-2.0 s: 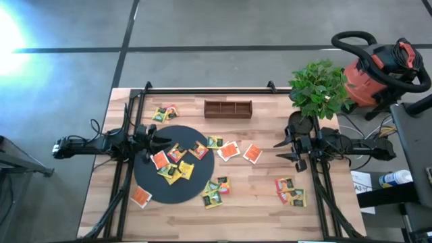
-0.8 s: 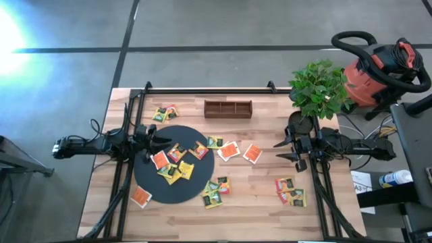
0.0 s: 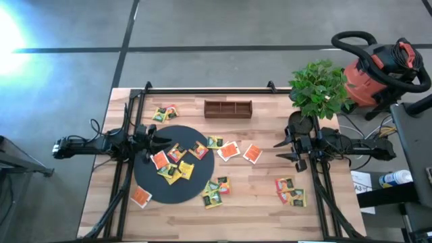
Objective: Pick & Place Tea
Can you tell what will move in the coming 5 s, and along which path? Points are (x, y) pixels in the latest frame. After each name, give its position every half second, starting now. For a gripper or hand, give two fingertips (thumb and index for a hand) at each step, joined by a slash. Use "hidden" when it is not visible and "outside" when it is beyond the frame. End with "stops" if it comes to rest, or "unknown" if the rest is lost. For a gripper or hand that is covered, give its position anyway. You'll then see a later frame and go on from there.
robot's right gripper: (276, 155)/(274, 148) (276, 155)/(274, 148) (276, 155)/(274, 148) (276, 155)/(274, 148) (276, 155)/(274, 148) (276, 155)/(274, 148) (276, 155)/(274, 148) (276, 155)/(274, 148) (275, 152)/(273, 146) (273, 139)/(272, 139) (271, 132)/(269, 134)

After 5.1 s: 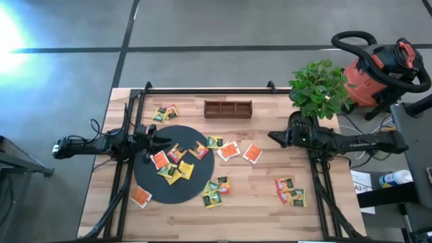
robot's left gripper: (173, 142)/(172, 146) (173, 142)/(172, 146) (173, 142)/(172, 146) (173, 142)/(172, 146) (173, 142)/(172, 146) (173, 142)/(172, 146) (170, 132)/(168, 133) (176, 129)/(176, 129) (201, 134)/(203, 137) (223, 140)/(225, 144) (230, 149)/(231, 153)
robot's right gripper: (269, 133)/(267, 135) (260, 154)/(263, 152) (257, 171)/(259, 164) (251, 168)/(255, 157) (251, 166)/(255, 157) (257, 159)/(265, 154) (257, 159)/(265, 159) (257, 156)/(266, 157) (256, 153)/(263, 152) (257, 153)/(260, 153) (256, 152)/(257, 152)

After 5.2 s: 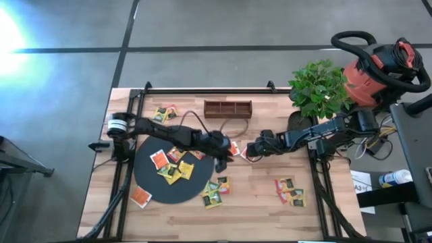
orange and white tea bag: (250, 154) (249, 153) (246, 152) (243, 151) (240, 152) (236, 154) (234, 153) (227, 147) (210, 140) (215, 133) (224, 132)
robot's left gripper: (233, 156)/(234, 161) (236, 154)/(237, 158) (232, 163)/(235, 165) (232, 153)/(236, 153) (232, 151)/(236, 151) (232, 153)/(236, 153) (231, 156)/(233, 157) (233, 147)/(233, 147) (215, 131)/(215, 131) (211, 132)/(211, 132) (216, 131)/(216, 131)
robot's right gripper: (256, 152)/(257, 152) (255, 151)/(255, 151) (252, 151)/(252, 151) (250, 151)/(251, 151) (248, 150)/(248, 150) (241, 153)/(242, 153) (242, 152)/(242, 152) (242, 140)/(242, 140) (236, 136)/(237, 134) (232, 119)/(233, 118) (229, 115)/(228, 114)

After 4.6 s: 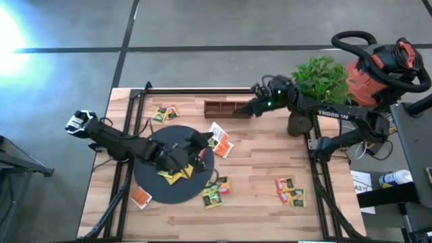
orange and white tea bag: (217, 133) (225, 132) (227, 130) (228, 128) (228, 126) (226, 123) (224, 121) (222, 119) (219, 117) (217, 129) (215, 140)
robot's left gripper: (212, 131)/(212, 131) (217, 130)/(217, 130) (217, 127)/(217, 127) (218, 128)/(218, 128) (219, 126)/(219, 126) (215, 122)/(215, 122) (211, 121)/(212, 125) (197, 105)/(200, 112) (201, 114)/(203, 119) (201, 114)/(202, 119) (208, 128)/(208, 133)
robot's right gripper: (233, 113)/(233, 113) (228, 115)/(226, 114) (225, 120)/(223, 119) (226, 125)/(224, 124) (226, 128)/(226, 128) (224, 125)/(224, 125) (224, 125)/(224, 125) (223, 128)/(223, 127) (219, 120)/(219, 120) (222, 130)/(222, 130) (213, 142)/(214, 142)

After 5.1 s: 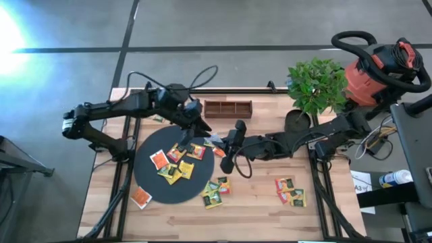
orange and white tea bag: (215, 140) (215, 140) (215, 138) (210, 126) (209, 108) (213, 101) stops
human hand: outside outside outside outside outside outside (191, 242)/(189, 237) (191, 241)/(190, 234) (190, 238)/(188, 230) (189, 236)/(187, 227) outside
robot's left gripper: (210, 131)/(210, 136) (210, 135)/(210, 139) (210, 136)/(210, 136) (205, 125)/(205, 125) (202, 106)/(202, 106) (210, 101)/(210, 101) (209, 104)/(209, 104) (210, 101)/(210, 101) (211, 97)/(211, 100) (208, 91)/(208, 95) (203, 106)/(204, 109)
robot's right gripper: (213, 142)/(213, 142) (213, 142)/(213, 142) (214, 141)/(214, 140) (219, 145)/(223, 137) (231, 142)/(237, 135) (234, 145)/(240, 138) stops

